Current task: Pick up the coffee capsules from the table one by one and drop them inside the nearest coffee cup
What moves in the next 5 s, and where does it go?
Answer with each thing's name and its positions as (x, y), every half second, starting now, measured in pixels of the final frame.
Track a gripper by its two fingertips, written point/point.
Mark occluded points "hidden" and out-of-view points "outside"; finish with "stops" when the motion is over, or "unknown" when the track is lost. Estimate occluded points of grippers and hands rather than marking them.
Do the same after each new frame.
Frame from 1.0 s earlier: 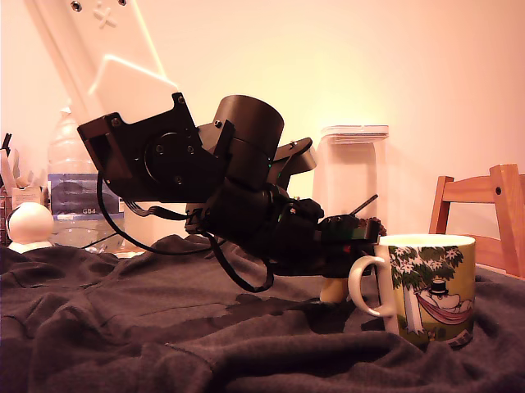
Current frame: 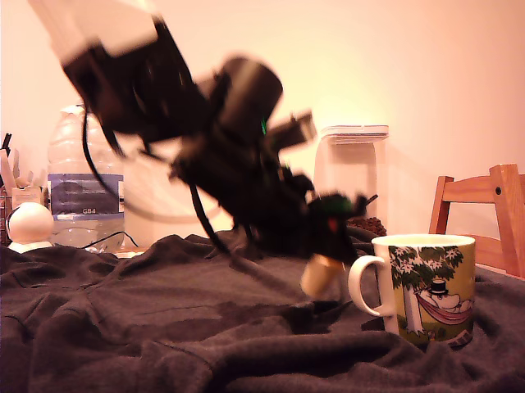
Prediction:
golden coffee capsule: (322, 274) (294, 251) (312, 193) (344, 179) (381, 156) (408, 180) (421, 199) (422, 199) hidden hidden hidden
gripper: (336, 263)/(356, 263) (314, 240)/(333, 243) (331, 183)/(349, 182) (368, 168)/(388, 166) (402, 147)/(423, 143) (428, 177)/(451, 174) (442, 196)/(466, 194) (446, 184)/(485, 178) (461, 180)/(508, 172) (447, 145)/(455, 144) (294, 136)/(294, 136)

